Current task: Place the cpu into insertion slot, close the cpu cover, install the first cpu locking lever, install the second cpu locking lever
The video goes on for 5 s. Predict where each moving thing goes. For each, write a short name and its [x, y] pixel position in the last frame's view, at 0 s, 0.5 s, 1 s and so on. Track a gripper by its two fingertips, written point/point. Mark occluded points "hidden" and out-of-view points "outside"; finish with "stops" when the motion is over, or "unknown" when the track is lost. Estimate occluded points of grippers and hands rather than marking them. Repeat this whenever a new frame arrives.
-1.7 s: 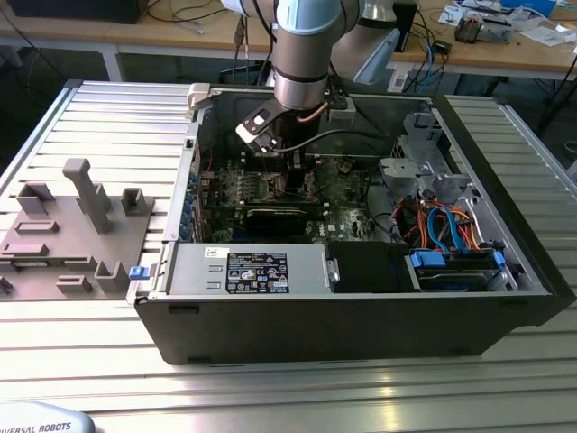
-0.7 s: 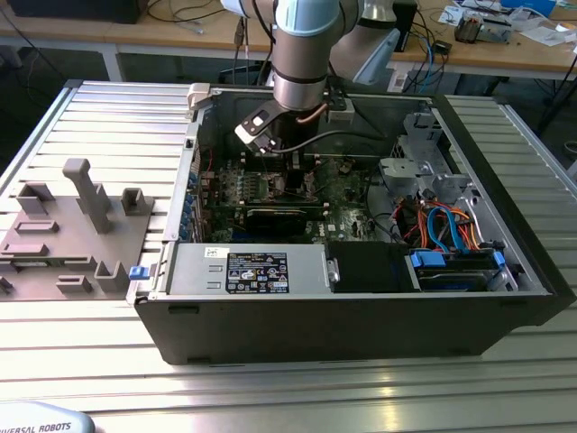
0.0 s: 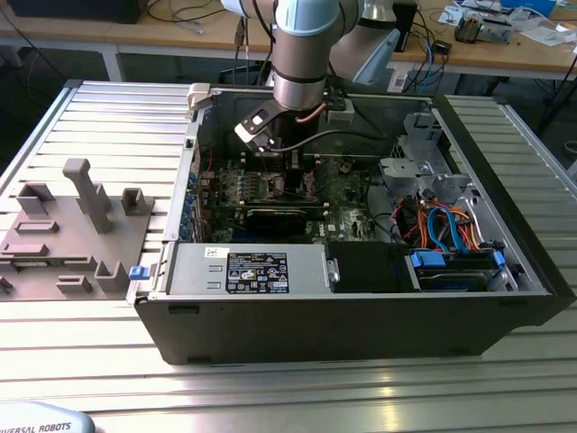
gripper: [289, 194]/[287, 178] [288, 194]/[287, 179] [288, 194]/[287, 179] [288, 195]/[287, 176] [289, 194]/[287, 173] [289, 188]/[288, 168] [289, 186]/[288, 170] [288, 182]/[288, 176] stops

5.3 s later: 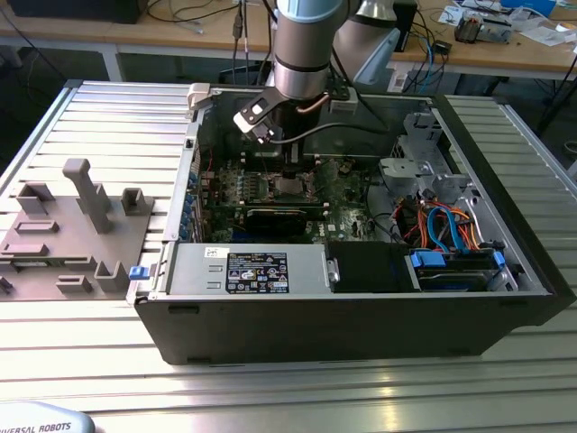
gripper: [289, 176]/[289, 176] [289, 174]/[289, 174] [289, 171]/[289, 171] [289, 168]/[289, 168] [290, 164]/[290, 163] [290, 161]/[290, 161] [290, 159]/[290, 158] [291, 156]/[291, 155] [291, 153]/[291, 153] stops

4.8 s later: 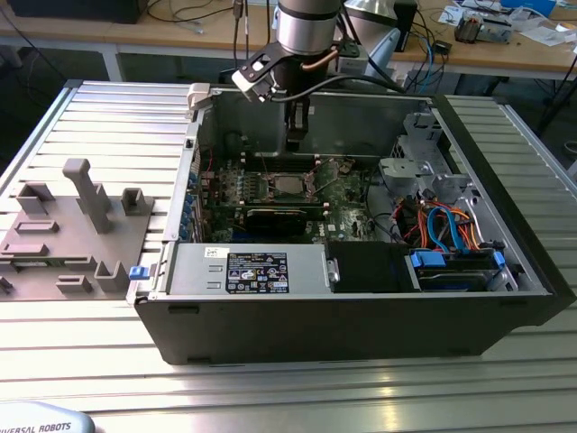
gripper: [291, 149]/[291, 149] [292, 148]/[291, 148] [292, 148]/[291, 148] [292, 149]/[292, 148] [297, 149]/[297, 148] [300, 149]/[300, 149] [303, 149]/[303, 149] [305, 149]/[305, 149] [308, 149]/[308, 149] [311, 149]/[311, 149] [314, 149]/[314, 149]

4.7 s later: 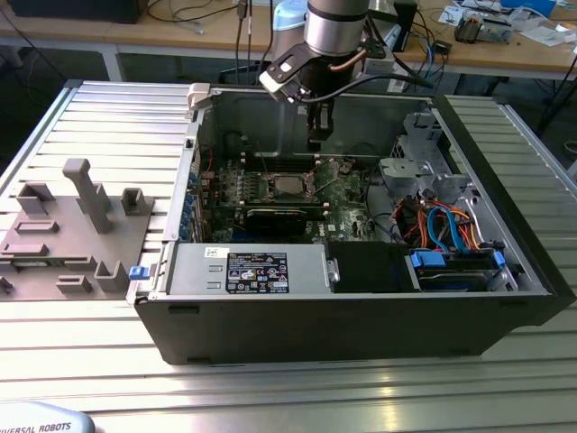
gripper: [312, 149]/[312, 149] [315, 149]/[315, 149] [319, 149]/[319, 149] [322, 149]/[322, 149] [325, 149]/[325, 149] [328, 149]/[328, 149] [331, 149]/[331, 149] [335, 150]/[335, 149] [337, 150]/[337, 150] stops

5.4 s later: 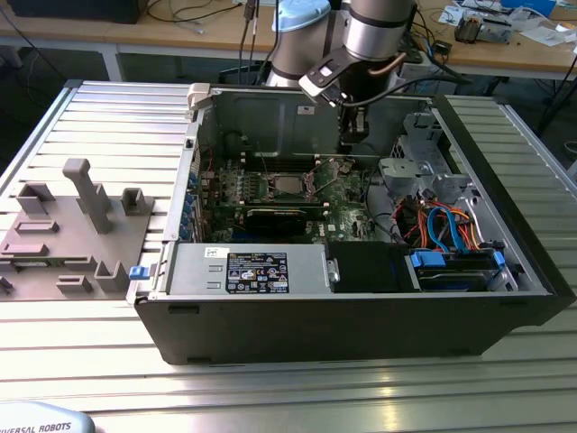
gripper: [342, 151]/[342, 151] [344, 151]/[344, 151] [347, 152]/[347, 152] [348, 154]/[348, 154] [349, 157]/[349, 157] [349, 159]/[349, 159] [350, 160]/[350, 160] [350, 162]/[350, 162] stops

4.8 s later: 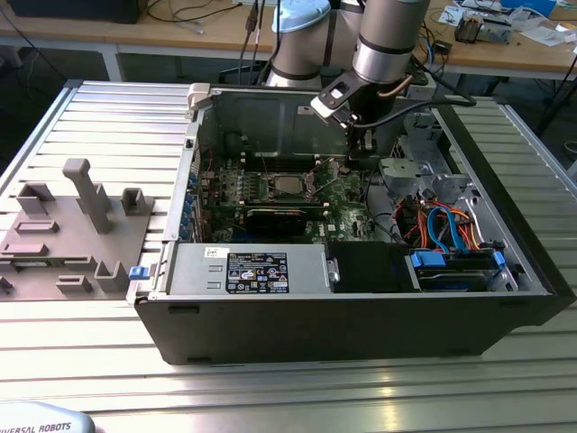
gripper: [350, 165]/[350, 165] [349, 166]/[349, 166] [349, 167]/[349, 167] [349, 168]/[349, 168] [348, 169]/[348, 169] [345, 169]/[345, 169] [344, 169]/[344, 169] [343, 169]/[343, 169] [341, 169]/[341, 169] [336, 169]/[336, 169] [334, 169]/[334, 169]

